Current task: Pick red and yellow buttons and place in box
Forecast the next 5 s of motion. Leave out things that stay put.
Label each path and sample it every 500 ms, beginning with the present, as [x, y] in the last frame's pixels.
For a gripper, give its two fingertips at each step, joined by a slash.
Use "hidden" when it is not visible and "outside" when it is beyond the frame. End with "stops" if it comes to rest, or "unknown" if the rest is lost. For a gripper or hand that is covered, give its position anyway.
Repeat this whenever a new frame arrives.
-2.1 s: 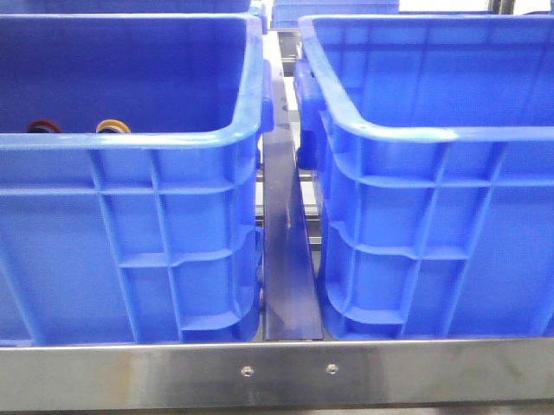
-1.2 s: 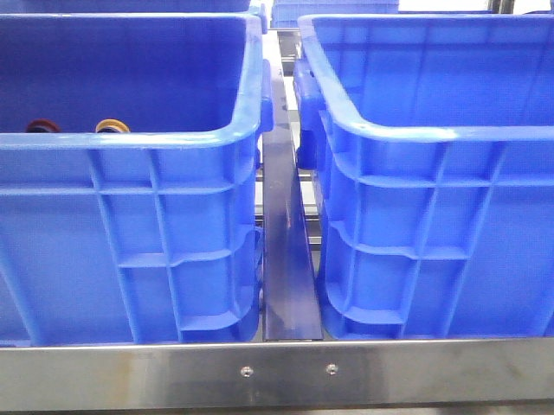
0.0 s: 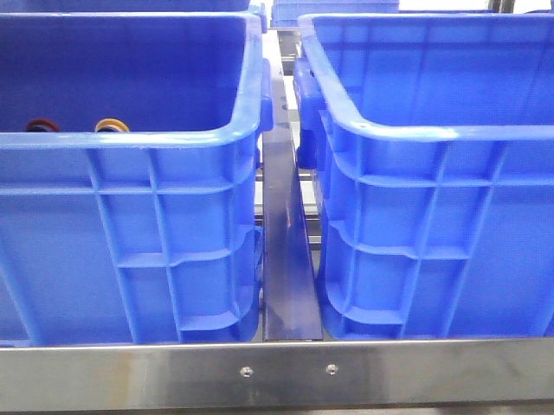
red push button: [36, 143] [36, 143] [36, 143] [33, 144] [25, 113] [38, 60] [181, 26] [291, 31] [299, 31] stops
left gripper: outside [0, 143]/[33, 138] [0, 163]/[48, 159] [7, 163]/[36, 159] [2, 130]/[31, 123] [28, 75]/[44, 67] [164, 38]/[189, 33] [270, 41]/[297, 42] [277, 41]/[305, 43] stops

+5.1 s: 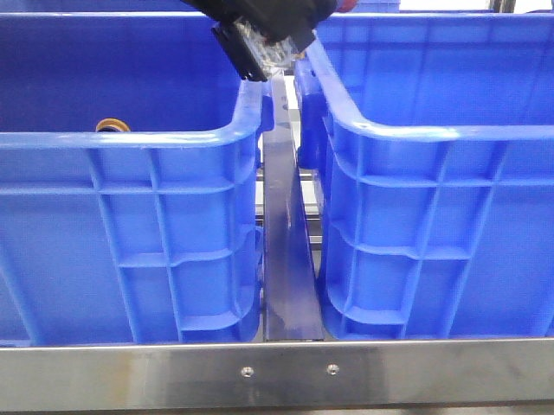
red push button: [299, 31] [299, 31] [299, 31] [299, 31] [299, 31] [299, 31] [299, 31] hidden hidden [474, 72] [465, 97]
left gripper: [277, 41]/[305, 43] [277, 41]/[305, 43] [277, 41]/[305, 43] [277, 41]/[305, 43] [277, 41]/[305, 43] [277, 41]/[305, 43] [269, 41]/[306, 43] [237, 33]/[312, 36] stops
right gripper: outside outside outside outside outside [325, 30]/[327, 0] [322, 28]/[324, 0] outside outside [463, 39]/[489, 47] [450, 71]/[478, 77]

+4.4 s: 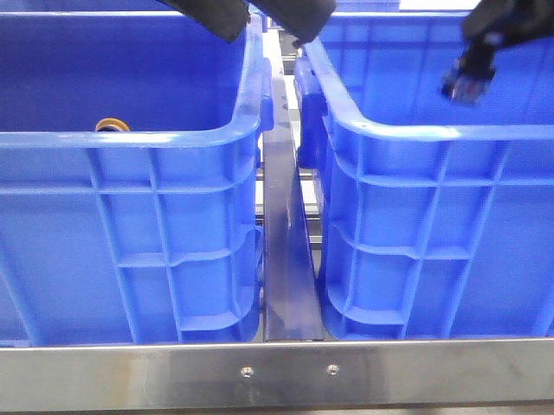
red push button: [475, 67] [467, 92] [459, 118] [454, 133] stops
left gripper: [237, 35]/[312, 38] [237, 35]/[312, 38] [237, 35]/[312, 38] [237, 35]/[312, 38] [237, 35]/[312, 38] [217, 32]/[292, 29] [168, 26]/[242, 7] [90, 76]/[173, 65] [12, 126]/[103, 123] [38, 158]/[118, 154] [72, 163]/[114, 159]
right gripper: [466, 33]/[492, 41] [452, 65]/[480, 71] [439, 97]/[469, 100] [434, 101]/[469, 103] [440, 63]/[486, 67] [444, 41]/[497, 45] outside outside outside outside outside

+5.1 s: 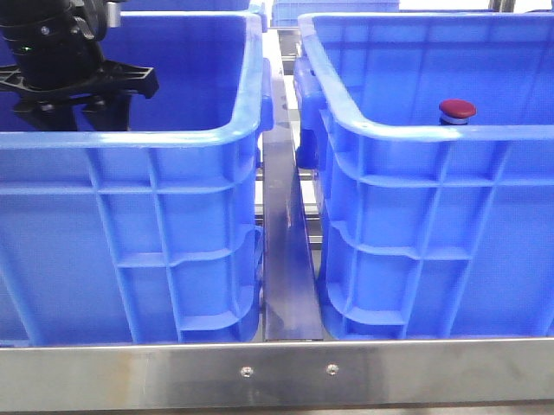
yellow push button: hidden hidden [126, 36] [215, 2] [310, 0] [314, 0] [313, 0] [312, 0] [312, 0] [350, 0] [412, 0]
left gripper: [80, 163]/[113, 159] [81, 106]/[112, 101] [107, 49]/[136, 42] [145, 14]/[172, 5] outside outside outside outside outside outside [253, 3]/[333, 0]

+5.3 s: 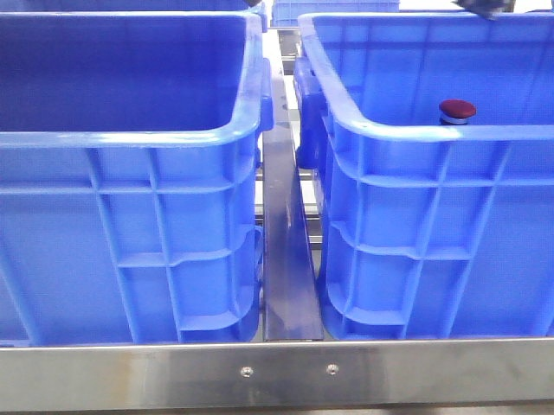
yellow push button: [486, 0] [525, 43] [531, 85] [528, 127] stops
left gripper: [253, 3]/[333, 0] [252, 4]/[333, 0] [251, 5]/[332, 0] [250, 5]/[331, 0] [244, 7]/[320, 1] [238, 8]/[309, 1] [234, 9]/[303, 2] outside outside outside outside
right gripper: outside [532, 16]/[552, 24] [525, 55]/[552, 62] [518, 105]/[549, 109] [525, 90]/[551, 96] [532, 76]/[552, 82] [537, 67]/[552, 74] outside outside outside outside

